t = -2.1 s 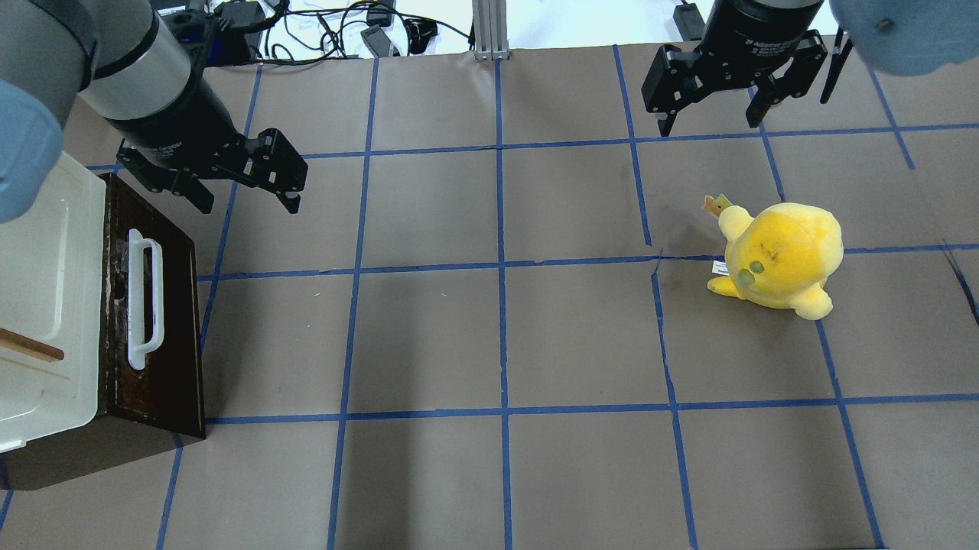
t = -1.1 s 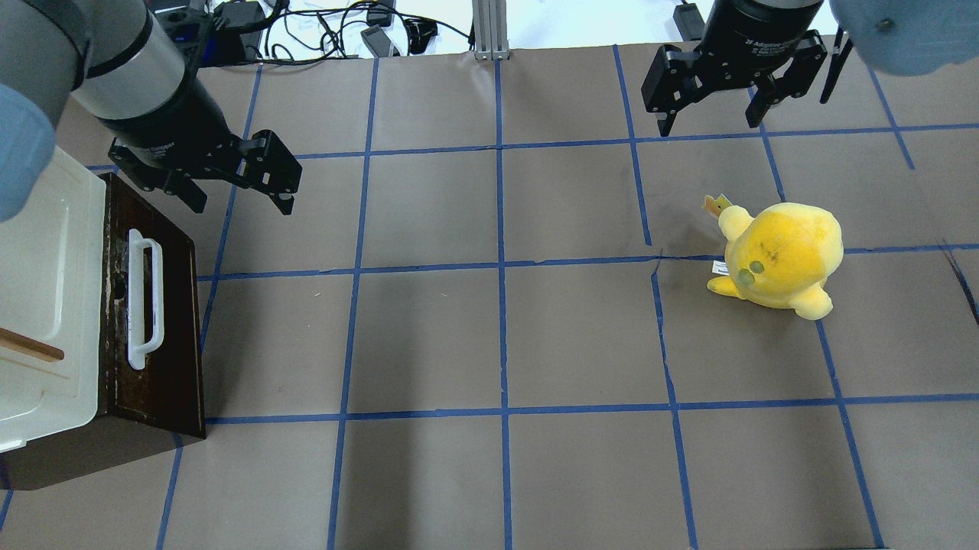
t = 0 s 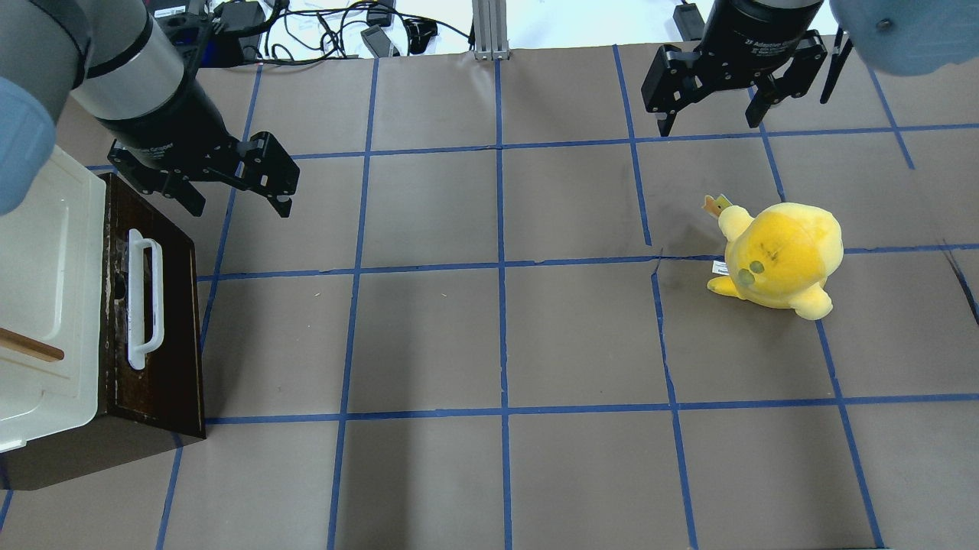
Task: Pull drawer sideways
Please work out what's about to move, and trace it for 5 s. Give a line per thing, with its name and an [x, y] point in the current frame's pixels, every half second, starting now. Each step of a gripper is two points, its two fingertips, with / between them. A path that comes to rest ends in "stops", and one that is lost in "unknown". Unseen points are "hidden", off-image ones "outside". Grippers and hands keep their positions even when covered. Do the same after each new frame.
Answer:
robot's left gripper: [207, 211]/[286, 211] [205, 208]/[284, 209] [191, 211]/[272, 214] [210, 227]/[285, 230] [215, 249]/[284, 253] [204, 261]/[270, 264] [160, 257]/[227, 264] [150, 265]/[209, 270] [152, 271]/[205, 276] [152, 276]/[205, 281] [149, 281]/[200, 286]

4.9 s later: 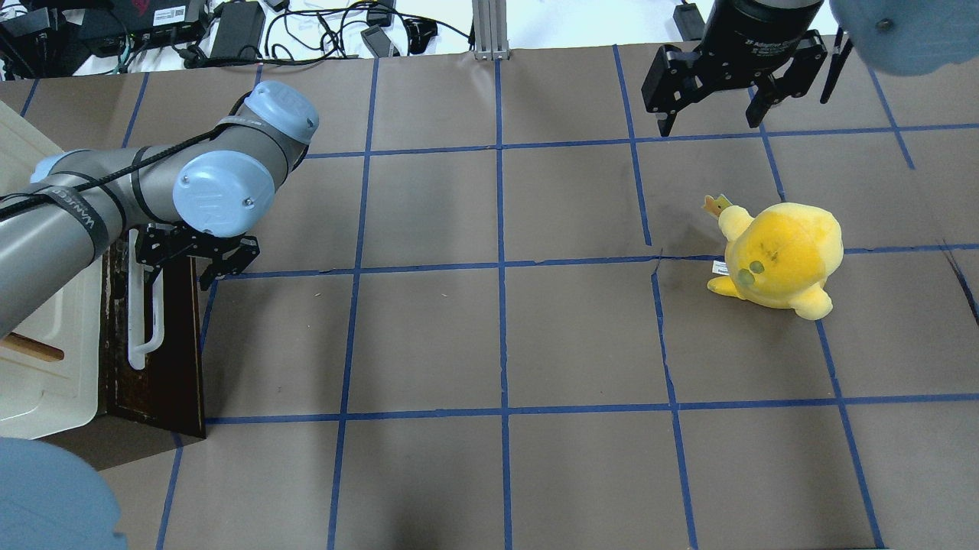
robot's left gripper: [151, 279]/[202, 285] [144, 284]/[194, 289] [144, 285]/[193, 290] [141, 287]/[188, 291] [144, 288]/[185, 291] [145, 288]/[183, 292] [148, 289]/[179, 292] [147, 290]/[175, 293] [150, 292]/[168, 293] stops

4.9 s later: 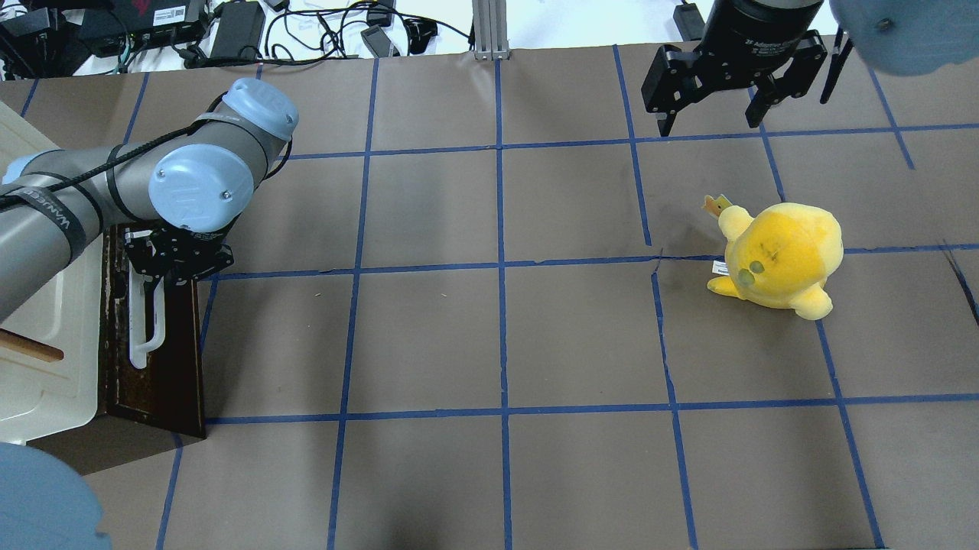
wooden drawer with white handle: [75, 310] [82, 309] [90, 307] [105, 304] [120, 301] [135, 298] [150, 296] [159, 296] [166, 296] [170, 296] [174, 295]
robot's left gripper: [153, 290]/[164, 291] [161, 291]/[173, 292] [172, 287]/[184, 289] [184, 281]/[195, 283] [197, 279]/[208, 280] [215, 272]/[226, 274] [228, 272]/[239, 274] [241, 271]/[252, 273] [248, 272]/[259, 274] [254, 272]/[265, 274] [256, 268]/[267, 269]

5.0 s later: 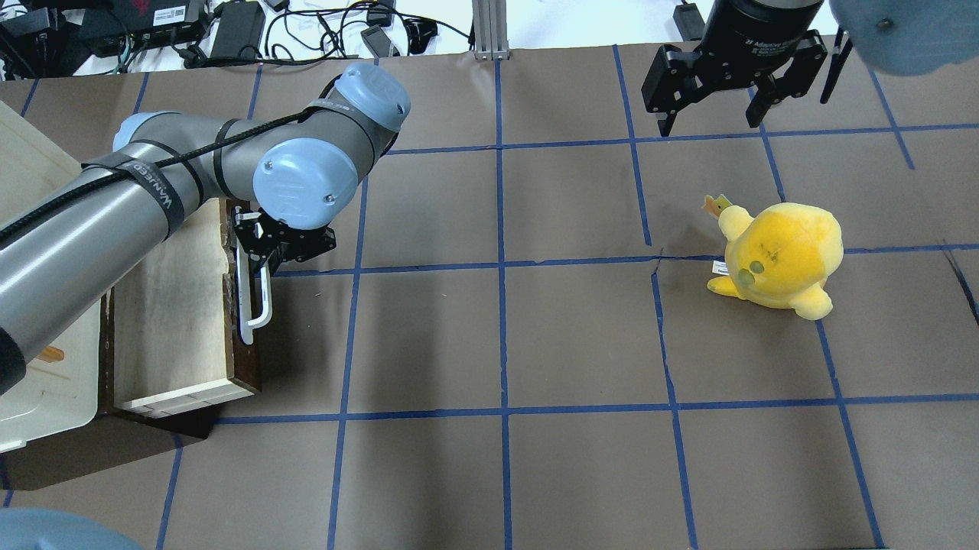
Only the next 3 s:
robot's left gripper: [256, 268]/[267, 269] [264, 268]/[275, 270] [260, 260]/[299, 266] [320, 221]/[384, 215] [319, 171]/[388, 161] [260, 154]/[334, 150] [220, 174]/[295, 176]

